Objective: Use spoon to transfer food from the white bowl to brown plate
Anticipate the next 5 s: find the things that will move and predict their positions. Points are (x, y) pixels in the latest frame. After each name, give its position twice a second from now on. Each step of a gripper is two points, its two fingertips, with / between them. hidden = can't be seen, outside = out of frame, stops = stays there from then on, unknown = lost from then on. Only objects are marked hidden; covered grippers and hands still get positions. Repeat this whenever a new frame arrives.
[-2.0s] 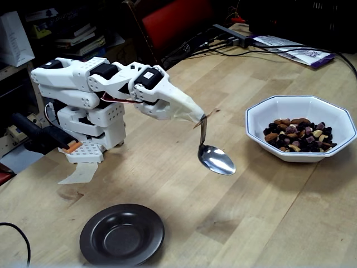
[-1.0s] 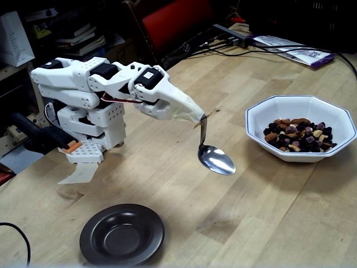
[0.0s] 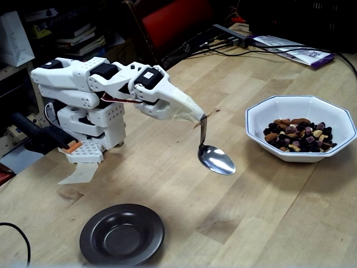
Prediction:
metal spoon: (213, 152) (214, 136) (208, 104) (196, 64) (223, 72) (249, 80) (255, 92) (260, 106) (264, 126) (271, 130) (278, 134)
light brown almond: (282, 150) (282, 150) (282, 150) (282, 150) (282, 150) (282, 150) (282, 150) (282, 150) (282, 150) (285, 150) (292, 152)
dark dried berries: (290, 150) (290, 150) (290, 150) (290, 150) (290, 150) (290, 150) (290, 150) (290, 150) (290, 150) (293, 150) (299, 150)
gripper: (200, 119)/(200, 118) (199, 109)/(199, 108) (188, 66)/(188, 65) (185, 30)/(185, 29) (226, 26)/(227, 25) (253, 40)/(253, 39) (268, 49)/(268, 49) (270, 74)/(271, 74) (271, 97)/(271, 97) (281, 112)/(282, 112) (294, 117)/(294, 117)

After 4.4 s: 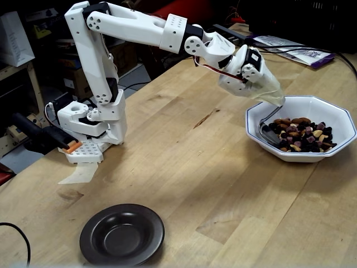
metal spoon: (269, 130) (277, 133) (284, 136) (288, 139) (287, 140) (286, 141) (288, 141) (293, 138) (303, 130) (309, 124) (296, 122)
light brown almond: (283, 150) (291, 151) (298, 153) (302, 154) (303, 154) (303, 155) (301, 154) (304, 150) (314, 141) (318, 134) (300, 132)
dark dried berries: (291, 150) (298, 150) (304, 151) (308, 151) (308, 151) (308, 151) (309, 151) (313, 148) (323, 140) (327, 133) (310, 133)
gripper: (274, 112)/(275, 111) (293, 118)/(294, 117) (292, 121)/(292, 120) (284, 124)/(284, 123) (287, 118)/(288, 117) (287, 120)/(288, 120) (294, 116)/(294, 116) (296, 114)/(296, 114) (302, 88)/(302, 87) (302, 88)/(302, 87) (298, 52)/(298, 51)

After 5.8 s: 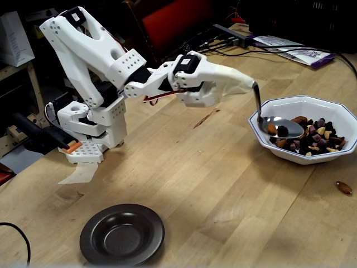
metal spoon: (275, 119) (242, 156) (205, 187) (189, 182) (171, 179) (151, 188) (145, 194) (145, 194) (145, 200) (145, 207) (137, 210)
light brown almond: (272, 129) (238, 164) (202, 193) (186, 188) (169, 186) (150, 194) (144, 199) (144, 199) (144, 204) (143, 210) (138, 217)
dark dried berries: (282, 132) (248, 170) (210, 200) (194, 196) (175, 194) (154, 203) (148, 209) (148, 209) (147, 214) (147, 220) (142, 227)
gripper: (249, 78)/(248, 77) (216, 107)/(215, 106) (186, 139)/(185, 138) (164, 146)/(163, 145) (155, 128)/(154, 127) (130, 142)/(129, 141) (128, 146)/(127, 146) (128, 146)/(127, 146) (128, 146)/(127, 146) (131, 165)/(130, 164) (131, 166)/(130, 165)

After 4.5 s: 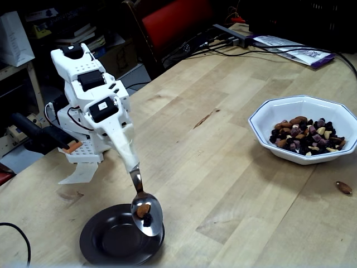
metal spoon: (145, 207) (137, 210) (128, 214) (117, 218) (124, 219) (129, 218) (132, 216) (138, 211) (138, 198) (127, 189) (121, 191)
light brown almond: (143, 210) (138, 217) (129, 223) (118, 228) (125, 242) (125, 244) stops
dark dried berries: (147, 220) (142, 227) (133, 233) (122, 239) (126, 251) stops
gripper: (131, 165)/(130, 164) (131, 166)/(130, 165) (98, 175)/(97, 174) (98, 178)/(98, 178) (102, 187)/(101, 186) (102, 186)/(101, 186) (113, 184)/(112, 183) (132, 170)/(131, 170) (130, 160)/(129, 160) (125, 146)/(125, 145) (125, 154)/(125, 154)

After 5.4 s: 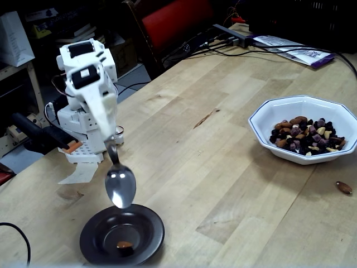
metal spoon: (119, 179) (119, 170) (119, 174) (117, 183) (120, 187) (132, 183) (146, 176) (164, 167) (181, 158) (190, 153) (192, 151)
gripper: (122, 135)/(121, 135) (119, 122)/(118, 122) (120, 126)/(119, 126) (107, 147)/(107, 146) (107, 147)/(106, 147) (132, 140)/(131, 140) (139, 137)/(139, 137) (176, 120)/(175, 120) (178, 119)/(178, 118) (190, 109)/(190, 108) (191, 109)/(191, 108)

